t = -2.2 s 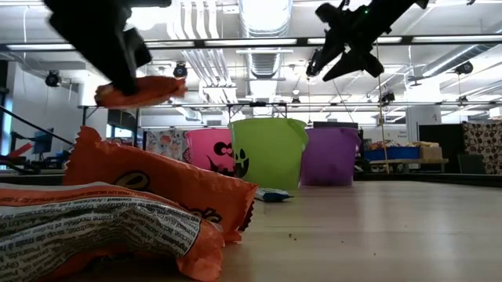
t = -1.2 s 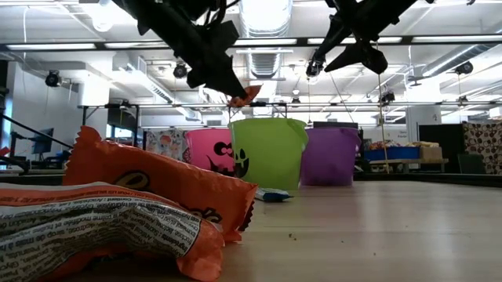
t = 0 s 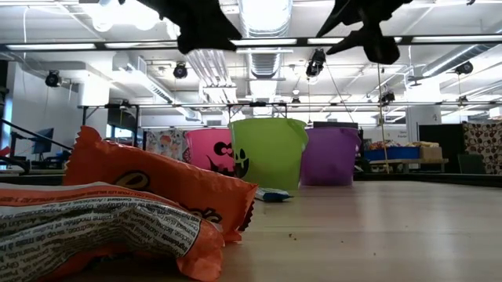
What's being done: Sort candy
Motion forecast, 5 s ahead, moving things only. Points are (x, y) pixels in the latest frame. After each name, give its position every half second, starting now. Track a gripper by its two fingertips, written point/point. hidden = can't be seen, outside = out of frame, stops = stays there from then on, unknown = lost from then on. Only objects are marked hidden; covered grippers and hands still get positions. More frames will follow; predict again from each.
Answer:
white and blue Hershey's bar: hidden hidden hidden hidden hidden hidden hidden hidden hidden (347, 171) (341, 185)
robot's left gripper: (235, 48)/(240, 40) (224, 20)/(226, 8) (214, 32)/(216, 21) (217, 34)/(219, 23) (217, 36)/(219, 25) (217, 35)/(219, 25) (216, 37)/(219, 27) stops
robot's right gripper: (318, 39)/(326, 53) (329, 66)/(342, 80) outside outside outside outside outside outside outside (390, 90)/(390, 90) (366, 139)/(366, 139)

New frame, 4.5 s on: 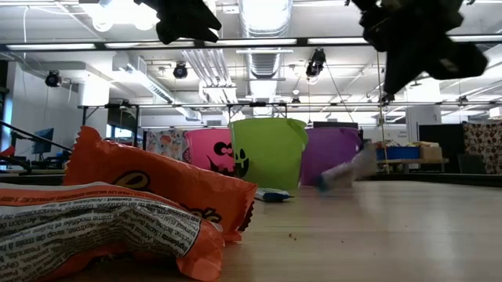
white and blue Hershey's bar: (347, 171) (341, 185) (339, 190) (339, 190) (338, 190) (334, 190) (334, 181) (350, 182) (373, 193) stops
robot's left gripper: (216, 38)/(218, 29) (216, 38)/(218, 29) (210, 19)/(211, 4) (217, 17)/(221, 3) (218, 17)/(223, 4) (218, 18)/(224, 5) (218, 18)/(224, 5) (218, 19)/(223, 6) (211, 24)/(213, 12) (215, 15)/(215, 14) outside
robot's right gripper: (390, 90)/(390, 90) (366, 139)/(366, 139) (345, 153)/(344, 154) (348, 159)/(348, 159) (361, 192)/(357, 190) (357, 199)/(357, 199) (356, 175)/(356, 175) (360, 140)/(360, 140) (381, 131)/(381, 132) (370, 125)/(370, 125) (378, 118)/(378, 120)

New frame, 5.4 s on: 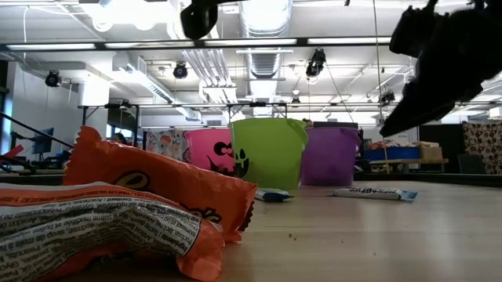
white and blue Hershey's bar: (373, 193) (373, 193) (372, 193) (370, 193) (349, 135) (333, 97) hidden hidden hidden hidden hidden
robot's left gripper: outside outside outside outside (256, 2)/(256, 2) (218, 15)/(218, 15) (185, 23)/(185, 23) (156, 16)/(156, 16) outside (87, 84)/(39, 54) (98, 136)/(34, 112)
robot's right gripper: (387, 125)/(383, 132) (383, 146)/(377, 149) (378, 216)/(375, 210) (383, 226)/(383, 226) (352, 134)/(352, 134) (328, 86)/(328, 86) (324, 109)/(325, 109) (323, 100)/(331, 103) (320, 64)/(329, 72) (318, 57)/(328, 67) (318, 57)/(328, 67)

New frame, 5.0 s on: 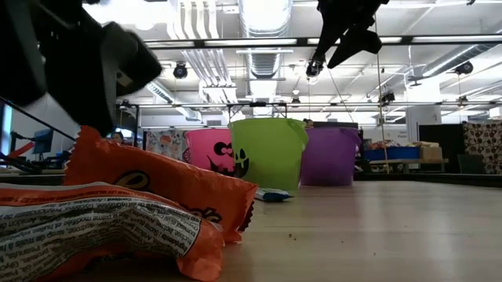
orange Reese's candy packet: (159, 188) (161, 189) (163, 185) (170, 131) (213, 73) (247, 78) (247, 106) hidden hidden hidden hidden
robot's left gripper: (98, 130)/(34, 104) (118, 178)/(66, 164) (132, 193)/(115, 188) (116, 120)/(116, 120) (211, 58)/(211, 58) (235, 76)/(235, 76) (240, 98)/(240, 98) (239, 94)/(241, 91) (227, 19)/(228, 12) outside outside
robot's right gripper: (318, 57)/(328, 67) (319, 58)/(329, 68) (319, 55)/(329, 66) (323, 39)/(331, 53) (313, 30)/(321, 43) (311, 36)/(322, 47) (311, 44)/(324, 54) (309, 41)/(322, 54) (305, 47)/(323, 66) (314, 111)/(338, 124) (267, 148)/(294, 162)

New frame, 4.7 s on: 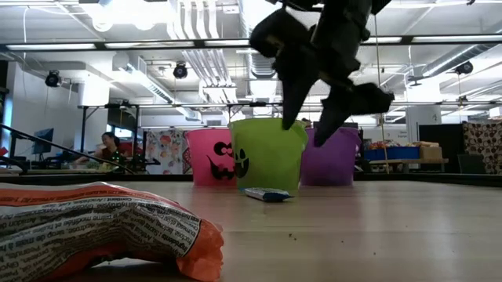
white and blue Hershey's bar: (267, 194) (267, 194) (267, 194) (259, 177) (250, 160) (251, 101) (299, 73) (329, 109) hidden hidden hidden
robot's left gripper: outside outside outside outside outside outside (176, 10)/(177, 0) (189, 27)/(191, 21) (196, 26)/(199, 19) outside outside
robot's right gripper: (289, 128)/(315, 142) (264, 157)/(291, 170) (257, 176)/(281, 181) (258, 196)/(273, 198) (257, 184)/(260, 185) (246, 95)/(248, 96) (311, 68)/(312, 68) (328, 105)/(330, 105) (324, 110)/(334, 112) outside/(297, 14) outside

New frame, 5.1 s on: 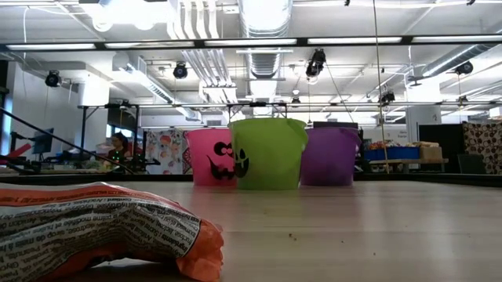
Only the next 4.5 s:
orange candy packet with white ingredients label: (98, 231) (98, 231) (98, 231) (98, 231) (95, 207) (86, 147) (77, 88) (222, 44) (246, 97) hidden
robot's left gripper: outside outside (39, 51)/(7, 22) (92, 130)/(15, 100) (105, 199)/(19, 200) (67, 274)/outside (27, 123)/(15, 117) (216, 49)/(216, 48) (241, 99)/(242, 98) (246, 98)/(248, 94)

